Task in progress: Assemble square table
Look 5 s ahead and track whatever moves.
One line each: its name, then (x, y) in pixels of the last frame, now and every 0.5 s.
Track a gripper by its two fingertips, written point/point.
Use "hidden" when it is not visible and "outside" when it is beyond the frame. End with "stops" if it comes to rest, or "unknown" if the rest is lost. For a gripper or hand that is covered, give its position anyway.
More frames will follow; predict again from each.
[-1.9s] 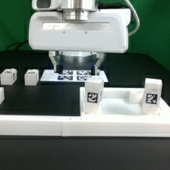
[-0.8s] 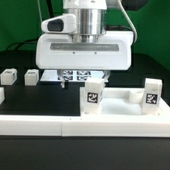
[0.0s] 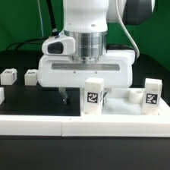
white square tabletop: (118, 106) (118, 106) (119, 106) (114, 105) (106, 102) (99, 99) (90, 95) (80, 94) (71, 93) (71, 97) (70, 98)
white tagged table leg: (94, 97) (94, 96) (94, 96) (91, 96) (90, 95) (96, 92) (97, 90) (97, 86) (97, 83) (102, 80) (101, 80)
white tagged table leg: (152, 97) (152, 97) (152, 97) (148, 96) (142, 92) (137, 84) (125, 78) (109, 74) (96, 72) hidden hidden
gripper: (71, 104)/(99, 104) (78, 104)/(89, 104) (81, 104)/(83, 104) (81, 104)/(83, 104) (70, 104)/(72, 104) (66, 104)/(68, 103) (61, 104)/(63, 103) (64, 107)/(64, 106) (58, 106)/(58, 105) (82, 109)/(81, 108) (76, 109)/(74, 108)

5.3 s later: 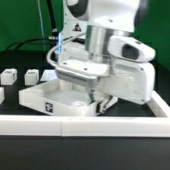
white square tabletop: (69, 99) (79, 101) (90, 103) (96, 104) (99, 106) (113, 106) (112, 106) (111, 105) (110, 105) stops
white tagged table leg: (100, 80) (107, 81) (114, 82) (117, 83) (119, 83) (133, 83) stops
white tagged table leg: (66, 73) (69, 75) (71, 77) (72, 79) (72, 82) (86, 81) stops
gripper: (98, 111)/(96, 110) (106, 112)/(104, 111) (119, 112)/(116, 111) (132, 114)/(129, 114) (132, 115)/(129, 114) (149, 115)/(146, 114) (146, 115)/(144, 115) (147, 118)/(120, 113) (148, 119)/(117, 113) (147, 85)/(113, 78) (80, 56)/(50, 47)

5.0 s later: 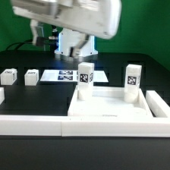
white square tabletop: (110, 105) (110, 105) (110, 105) (110, 105) (110, 105) (110, 105) (110, 105) (110, 105) (112, 105) (117, 106) (118, 106)
white tagged table leg: (133, 83) (133, 83) (133, 83) (133, 83) (133, 83) (133, 83) (133, 83) (133, 83) (134, 83) (138, 83) (138, 83)
white tagged table leg: (86, 81) (86, 81) (86, 81) (86, 81) (86, 81) (86, 81) (86, 81) (86, 81) (87, 81) (91, 82) (91, 82)
gripper: (80, 56)/(50, 47) (58, 56)/(35, 48) (40, 54)/(36, 49) (25, 54)/(36, 49) (11, 61)/(37, 60) (9, 66)/(36, 64) (17, 68)/(42, 66) (25, 70)/(50, 67) (31, 75)/(56, 74) (34, 77)/(59, 75) (15, 67)/(40, 63)

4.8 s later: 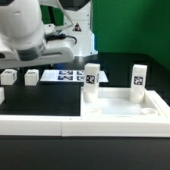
white tagged table leg: (32, 77) (32, 77) (32, 77) (32, 77) (32, 77) (35, 77) (36, 77) (34, 68) (33, 54) (53, 35) (71, 38)
gripper: (26, 72)/(51, 70) (12, 67)/(36, 65) (15, 70)/(39, 67) (18, 71)/(41, 68) (22, 76)/(44, 74) (29, 77)/(40, 76) (30, 77)/(40, 76) (28, 66)/(39, 64) (26, 49)/(38, 47) (51, 14)/(65, 11) (51, 18)/(66, 16)

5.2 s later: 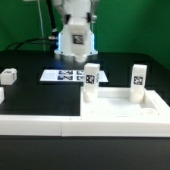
white tagged table leg: (78, 39) (114, 51) (145, 61) (155, 67) (156, 73) (156, 83) (155, 89) (155, 96) stops
gripper: (79, 26)/(95, 25) (103, 34)/(120, 33) (147, 50)/(163, 49) (148, 51)/(165, 50) (149, 53)/(166, 53) (149, 68)/(166, 68) (148, 75)/(164, 75) (149, 80)/(165, 80) (150, 80)/(166, 81) (143, 80)/outside (141, 80)/outside

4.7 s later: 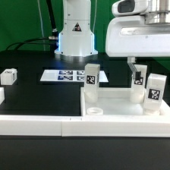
gripper: (141, 80)/outside (141, 80)/outside (139, 84)/outside (143, 87)/(168, 89) (148, 87)/(162, 89) (153, 87)/(158, 90) (150, 85)/(167, 91) (142, 87)/outside (133, 91)/(167, 90) (142, 91)/(158, 91) (146, 92)/(159, 94)

